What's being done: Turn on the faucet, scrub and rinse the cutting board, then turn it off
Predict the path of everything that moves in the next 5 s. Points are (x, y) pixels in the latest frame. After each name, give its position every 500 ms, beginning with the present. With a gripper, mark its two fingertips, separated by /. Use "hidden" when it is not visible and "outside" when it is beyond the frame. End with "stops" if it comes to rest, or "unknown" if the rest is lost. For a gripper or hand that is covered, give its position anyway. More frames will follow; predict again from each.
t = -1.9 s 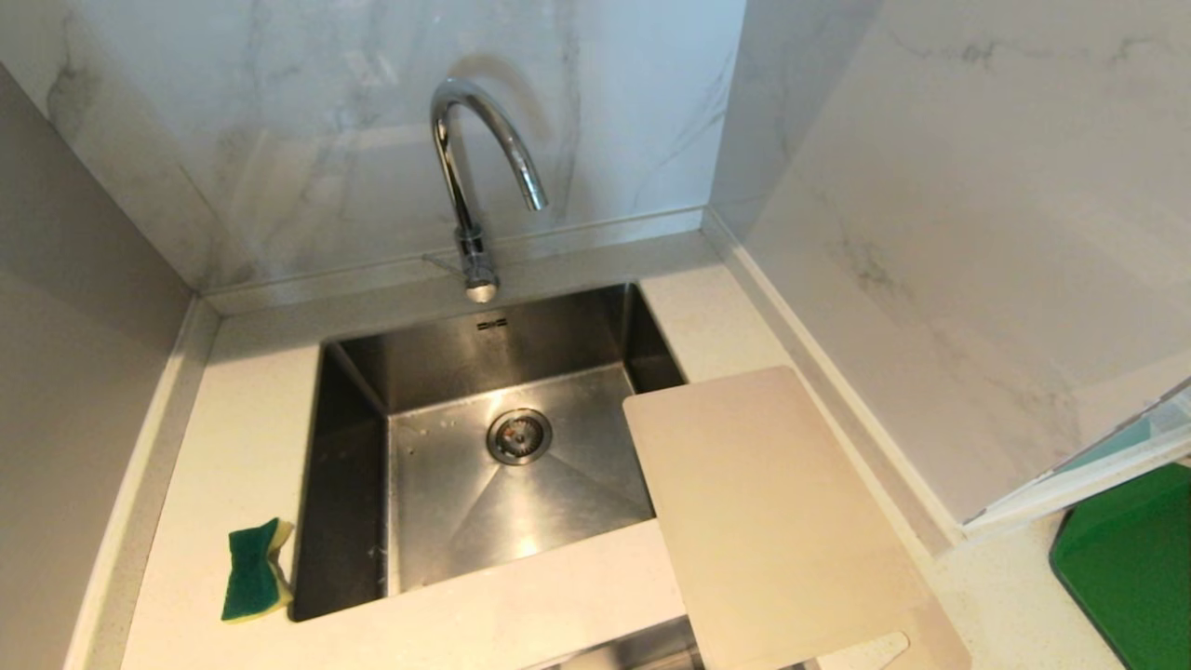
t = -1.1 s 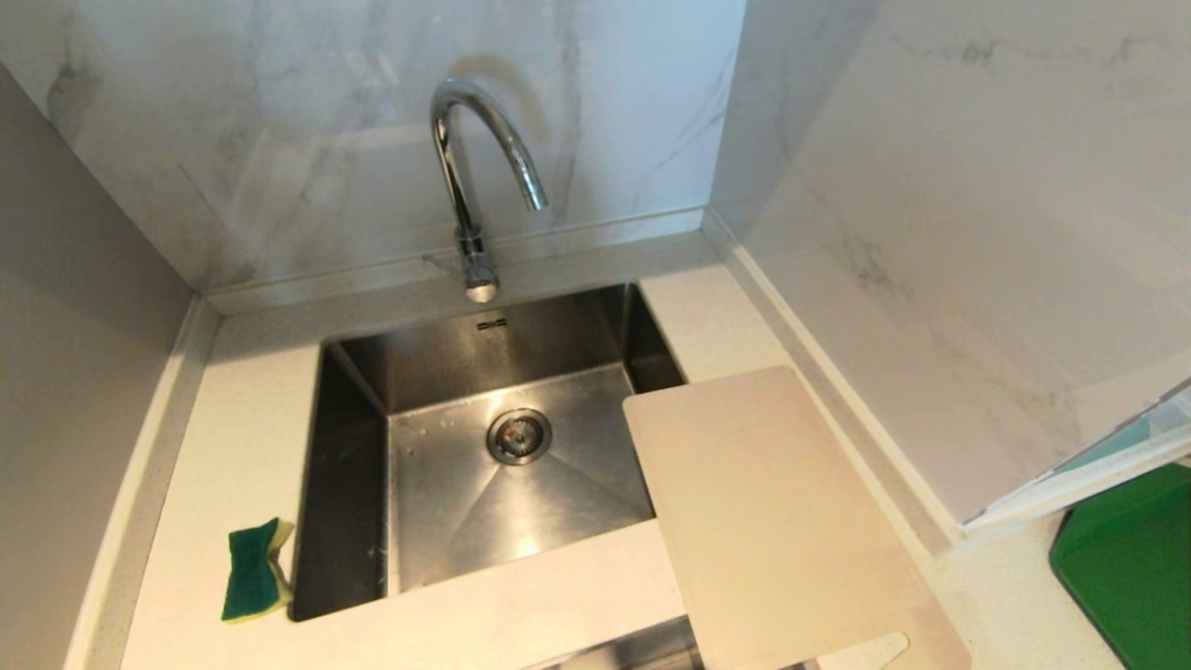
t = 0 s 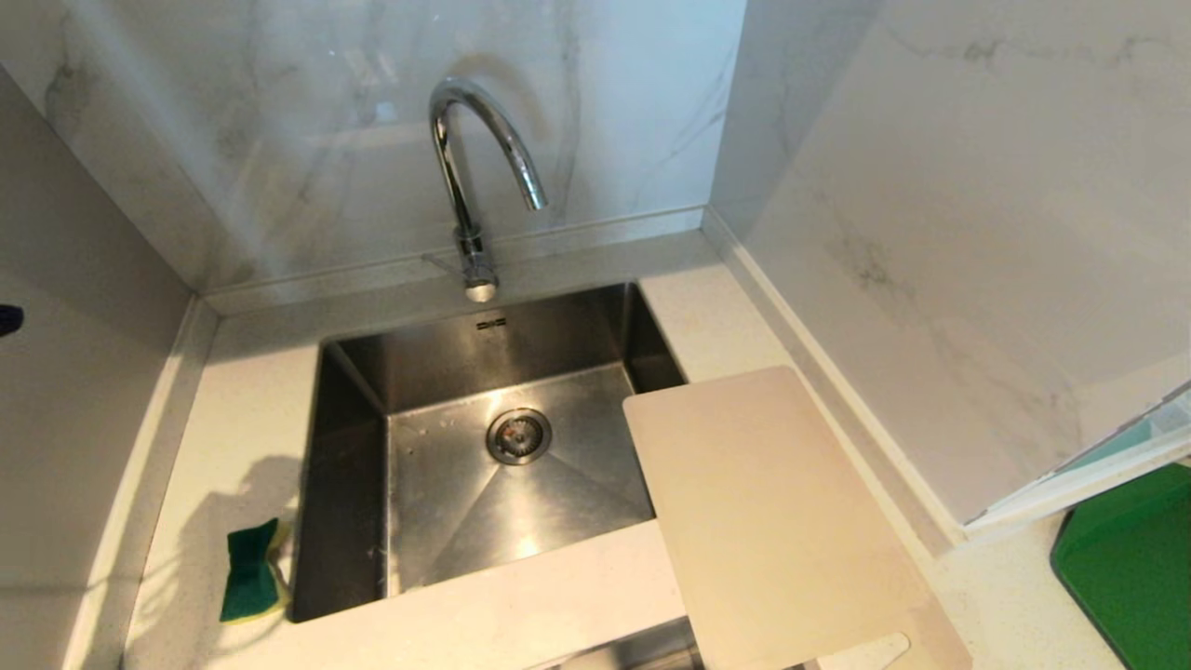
robot's left gripper: outside (159, 332)/(162, 333) (285, 328)/(287, 328) (390, 336)/(392, 336) (446, 319)/(447, 319) (465, 293)/(467, 292) (438, 247)/(440, 247) (419, 254)/(421, 254) (424, 252)/(426, 252) (428, 260)/(430, 259) (409, 260)/(454, 247)

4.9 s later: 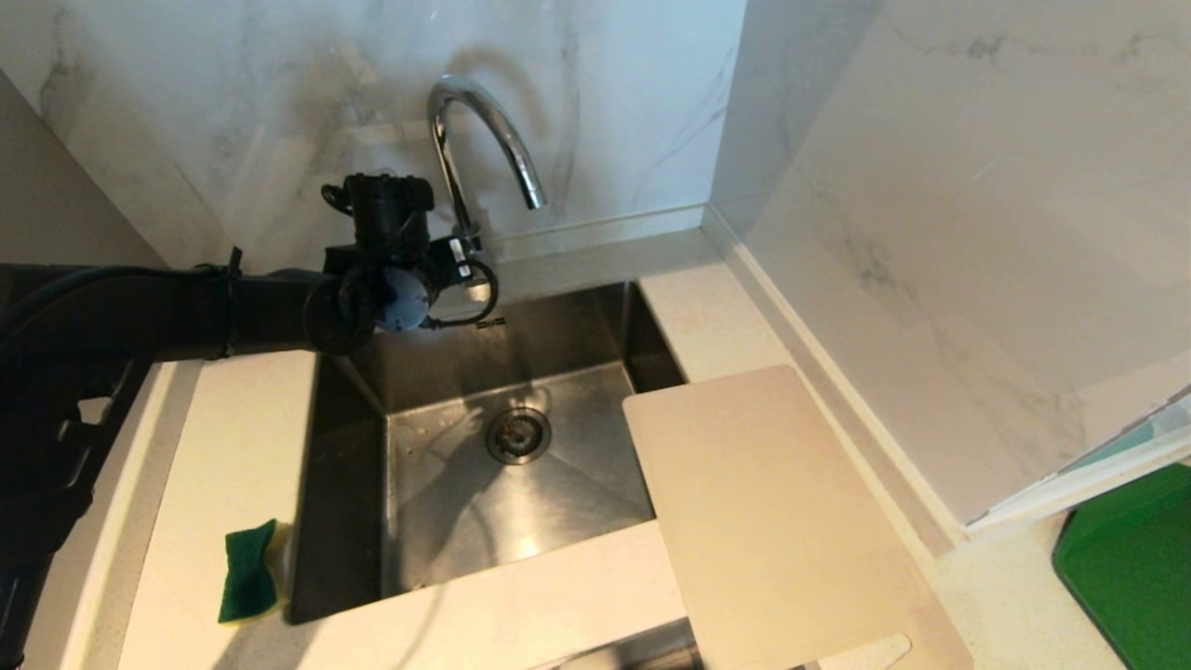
robot's left gripper: (412, 263)/(448, 252) (388, 261)/(450, 240) (385, 261)/(455, 232) (384, 278)/(456, 248) (380, 289)/(452, 261) (368, 288)/(440, 261) (361, 288)/(434, 262) (355, 298)/(428, 270) (364, 315)/(435, 285) stops

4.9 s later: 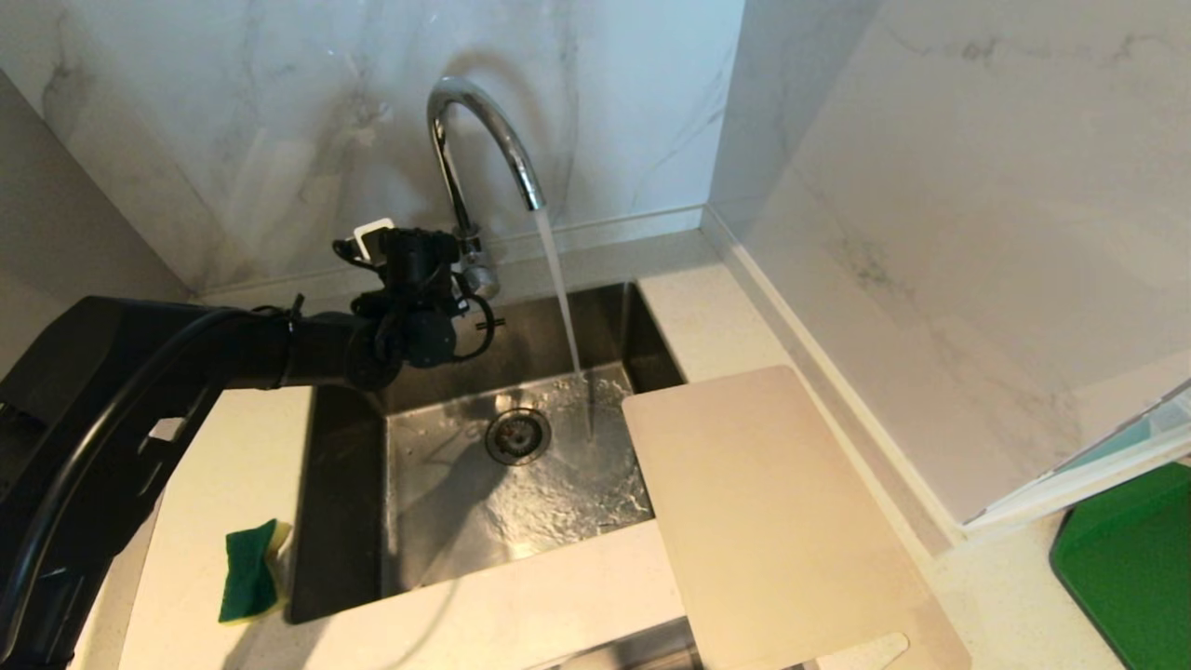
robot's left gripper: (370, 318)/(442, 288) (359, 288)/(434, 255) (356, 264)/(432, 228) (362, 274)/(444, 244) (341, 302)/(427, 285) (356, 340)/(394, 338) (315, 376)/(317, 376) (232, 431)/(234, 431) (223, 515)/(225, 515) (206, 543)/(264, 527) (217, 556)/(303, 518)

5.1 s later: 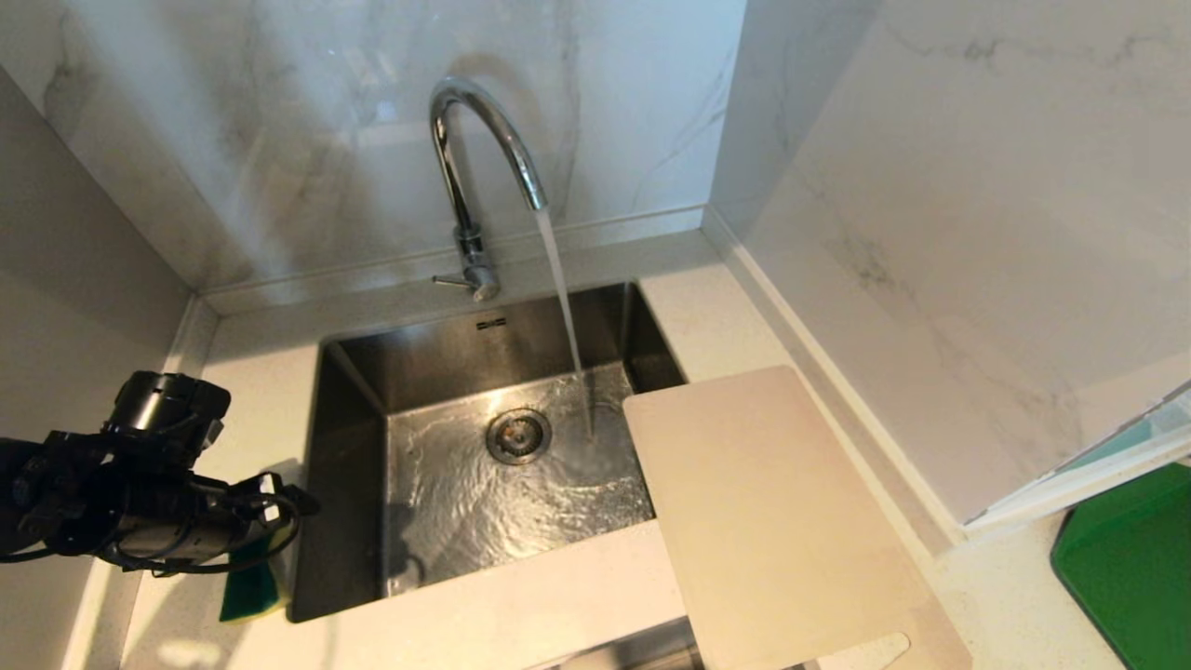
green and yellow sponge: (255, 569) (255, 569) (255, 569) (255, 569) (254, 568) (251, 565) (234, 548) (134, 489) (11, 465) hidden hidden
robot's left gripper: (218, 555)/(307, 515) (203, 549)/(300, 501) (194, 567)/(297, 517) (206, 575)/(307, 523) (219, 571)/(302, 528) (252, 549)/(256, 547) (244, 531)/(248, 529) (144, 460)/(148, 459) outside outside outside

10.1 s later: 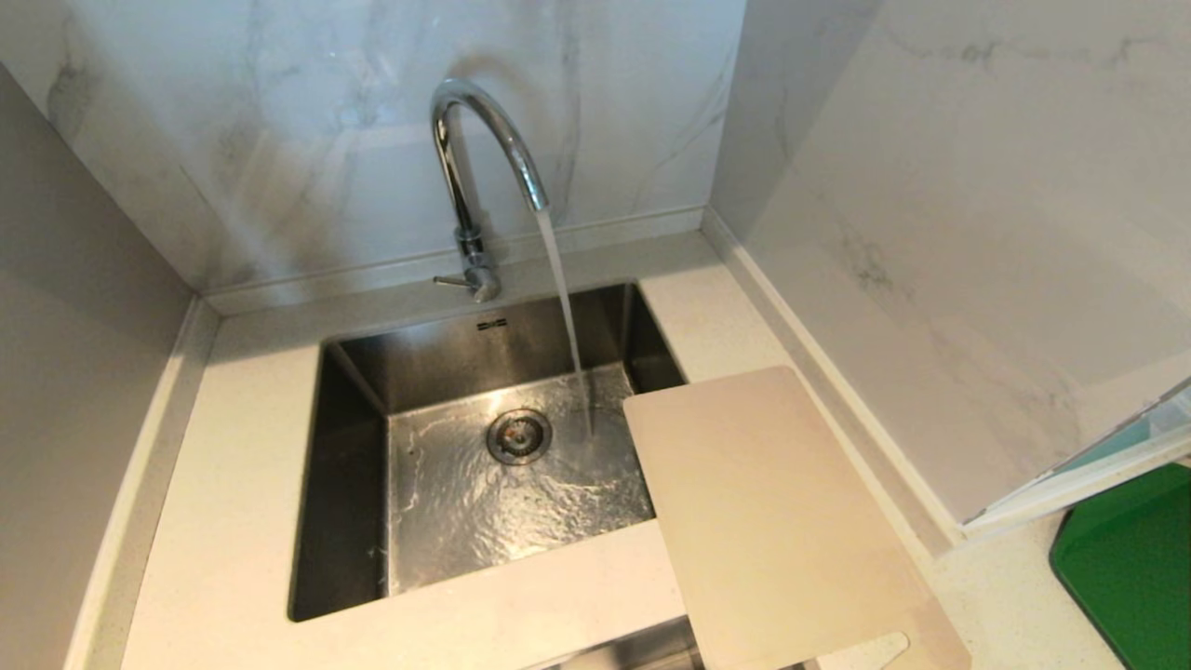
robot's right gripper: outside outside outside outside (1174, 552)/(1176, 551) (1053, 629)/(1055, 628) outside outside outside outside outside

